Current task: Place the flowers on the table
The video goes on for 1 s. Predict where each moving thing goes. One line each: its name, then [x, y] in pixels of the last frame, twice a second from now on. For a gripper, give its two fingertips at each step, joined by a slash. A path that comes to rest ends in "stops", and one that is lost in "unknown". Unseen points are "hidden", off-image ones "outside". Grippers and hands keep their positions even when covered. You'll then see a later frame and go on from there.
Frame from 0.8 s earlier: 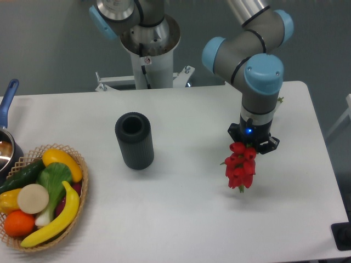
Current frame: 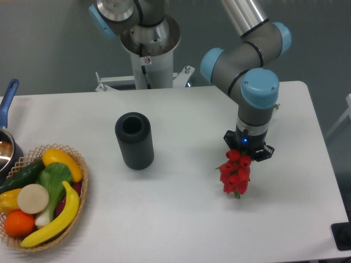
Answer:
red tulip bouquet: [242, 162] [246, 187] [265, 197]
black robot gripper: [243, 157]/[251, 159] [233, 159]/[261, 169] [235, 159]/[269, 169]

